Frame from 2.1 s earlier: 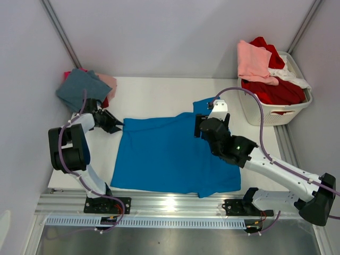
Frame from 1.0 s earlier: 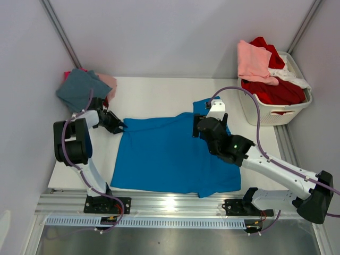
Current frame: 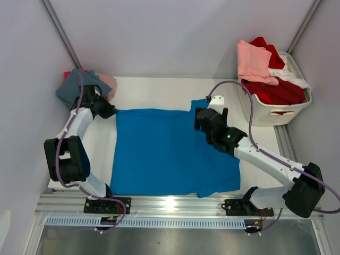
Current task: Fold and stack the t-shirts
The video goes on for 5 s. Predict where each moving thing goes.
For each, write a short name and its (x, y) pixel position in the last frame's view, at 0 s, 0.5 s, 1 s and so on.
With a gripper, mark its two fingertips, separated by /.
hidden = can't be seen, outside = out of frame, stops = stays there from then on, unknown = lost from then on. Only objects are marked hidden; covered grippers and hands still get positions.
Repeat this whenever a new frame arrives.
blue t-shirt: (175, 151) (175, 151) (175, 151) (174, 151) (173, 152) (172, 152) (171, 152) (171, 152) (172, 147) (180, 115) (195, 103)
robot's left gripper: (118, 111)/(118, 111) (117, 113)/(117, 113) (116, 114)/(116, 114) (109, 118)/(109, 118) (101, 121)/(101, 121) (103, 122)/(103, 122) (104, 122)/(104, 122) (104, 123)/(104, 123) (106, 119)/(106, 119) (102, 82)/(102, 82) (87, 80)/(87, 80)
robot's right gripper: (200, 119)/(217, 119) (210, 105)/(224, 108) (207, 107)/(219, 110) (211, 108)/(220, 112) (214, 110)/(219, 113) (204, 96)/(210, 100) (188, 98)/(195, 102) (184, 101)/(184, 101) (205, 95)/(205, 95) (246, 54)/(246, 54) (297, 50)/(297, 50)

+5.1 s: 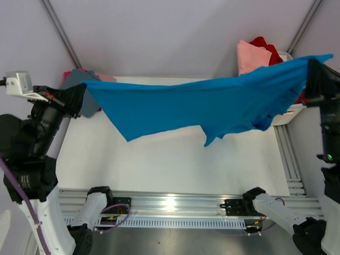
blue t-shirt: (199, 101) (195, 131) (171, 137) (171, 125) (170, 128) (169, 130) stops
robot's left gripper: (84, 82)/(84, 82) (80, 75)/(80, 75) (108, 109)/(108, 109) (106, 104)/(106, 104) (106, 106)/(106, 106) (106, 111)/(106, 111) (105, 105)/(105, 105) (109, 95)/(109, 95) (113, 92)/(113, 92) (104, 106)/(104, 106) (103, 118)/(103, 118)
robot's right gripper: (315, 57)/(315, 57) (283, 51)/(283, 51) (220, 90)/(220, 90) (213, 85)/(213, 85) (216, 92)/(216, 92) (219, 104)/(219, 104) (211, 113)/(211, 113) (209, 118)/(209, 118) (208, 119)/(208, 119) (209, 119)/(209, 119) (210, 123)/(210, 123)

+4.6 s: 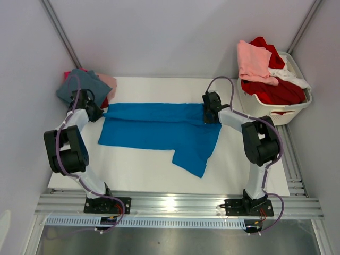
blue t-shirt: (167, 131) (167, 131) (167, 131) (167, 131) (170, 137) (177, 145) (178, 145) (178, 145) (178, 145) (180, 145) (182, 145)
robot's left gripper: (102, 115)/(102, 115) (101, 121)/(105, 117) (104, 117)/(109, 110) (112, 124)/(118, 117) (116, 127)/(121, 121) (125, 129)/(132, 124) (127, 123)/(134, 117) (126, 123)/(132, 116) (129, 120)/(134, 114) (126, 120)/(129, 116) (121, 118)/(121, 118)
robot's right gripper: (209, 121)/(209, 121) (208, 123)/(214, 123) (202, 117)/(211, 118) (189, 137)/(195, 136) (194, 148)/(199, 148) (218, 153)/(224, 154) (218, 116)/(224, 117) (217, 115)/(220, 116) (228, 119)/(231, 119) (234, 121)/(236, 120) (239, 129)/(240, 129)

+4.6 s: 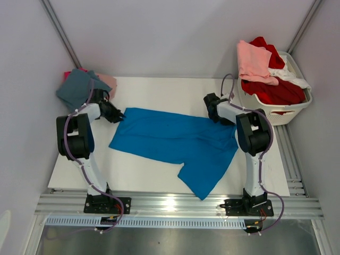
blue t-shirt: (181, 145) (182, 145) (182, 145) (183, 145) (183, 145) (182, 145) (183, 151) (184, 157) (184, 162) stops
robot's left gripper: (123, 119)/(125, 117) (122, 120)/(122, 120) (122, 124)/(122, 124) (114, 121)/(114, 121) (116, 121)/(118, 119) (115, 123)/(120, 119) (116, 123)/(121, 118) (118, 124)/(123, 120) (119, 131)/(124, 127) (115, 154)/(120, 150) (119, 166)/(123, 162)
robot's right gripper: (237, 124)/(239, 124) (237, 128)/(240, 128) (183, 113)/(192, 112) (159, 139)/(162, 139) (149, 139)/(150, 139) (149, 149)/(149, 149) (158, 167)/(158, 167) (167, 176)/(171, 174) (158, 166)/(161, 163) (166, 164)/(170, 161) (170, 162)/(174, 159)

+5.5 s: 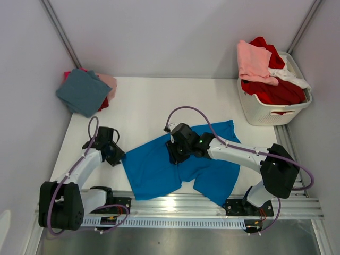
blue t-shirt: (184, 162) (184, 162) (184, 162) (184, 162) (183, 162) (181, 162) (179, 161) (180, 161) (180, 160) (177, 156) (188, 144)
robot's left gripper: (120, 162)/(124, 158) (121, 155)/(125, 151) (123, 152)/(126, 148) (125, 152)/(128, 150) (125, 153)/(125, 153) (112, 151)/(112, 151) (112, 145)/(115, 141) (127, 159)/(131, 156) (129, 160)/(132, 157) (124, 151)/(127, 149) (122, 129)/(124, 128)
robot's right gripper: (171, 161)/(175, 159) (171, 161)/(175, 159) (172, 162)/(176, 159) (171, 162)/(176, 159) (171, 161)/(176, 159) (172, 162)/(176, 160) (173, 162)/(177, 160) (186, 151)/(191, 149) (193, 146)/(197, 146) (193, 140)/(196, 140) (203, 130)/(207, 131)

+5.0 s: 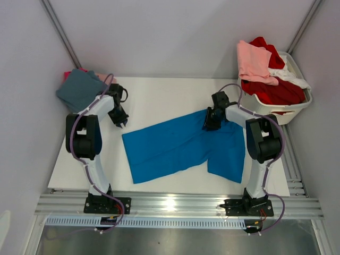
robot's left gripper: (122, 127)/(124, 126) (123, 120)/(126, 118) (143, 148)/(146, 147) (142, 166)/(147, 164) (139, 176)/(144, 174) (137, 177)/(143, 173) (125, 176)/(132, 171) (117, 169)/(123, 164) (123, 180)/(130, 176) (134, 182)/(135, 181) (136, 178)/(136, 178)
robot's right gripper: (203, 129)/(207, 130) (205, 123)/(209, 124) (215, 129)/(221, 130) (224, 135)/(232, 140) (221, 141)/(230, 147) (220, 140)/(229, 146) (231, 137)/(241, 144) (234, 144)/(244, 152) (232, 144)/(241, 152) (230, 148)/(230, 148) (227, 149)/(227, 149)

